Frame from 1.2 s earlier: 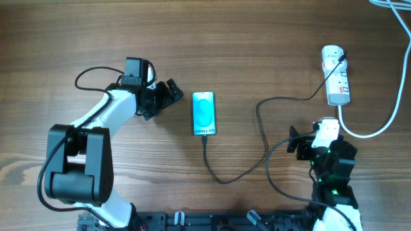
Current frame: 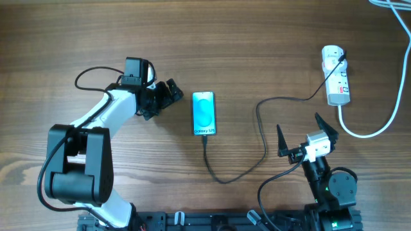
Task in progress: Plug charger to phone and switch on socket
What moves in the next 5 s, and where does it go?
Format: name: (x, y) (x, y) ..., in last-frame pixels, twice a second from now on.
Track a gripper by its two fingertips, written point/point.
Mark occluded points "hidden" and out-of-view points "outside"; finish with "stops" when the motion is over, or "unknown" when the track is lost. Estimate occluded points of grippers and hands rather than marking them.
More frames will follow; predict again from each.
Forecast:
robot's left gripper: (160, 109)/(182, 95) (160, 109)/(182, 95) (150, 85)/(174, 72) (146, 85)/(173, 81) (150, 133)/(175, 132) (143, 140)/(170, 141) (117, 121)/(150, 124) stops

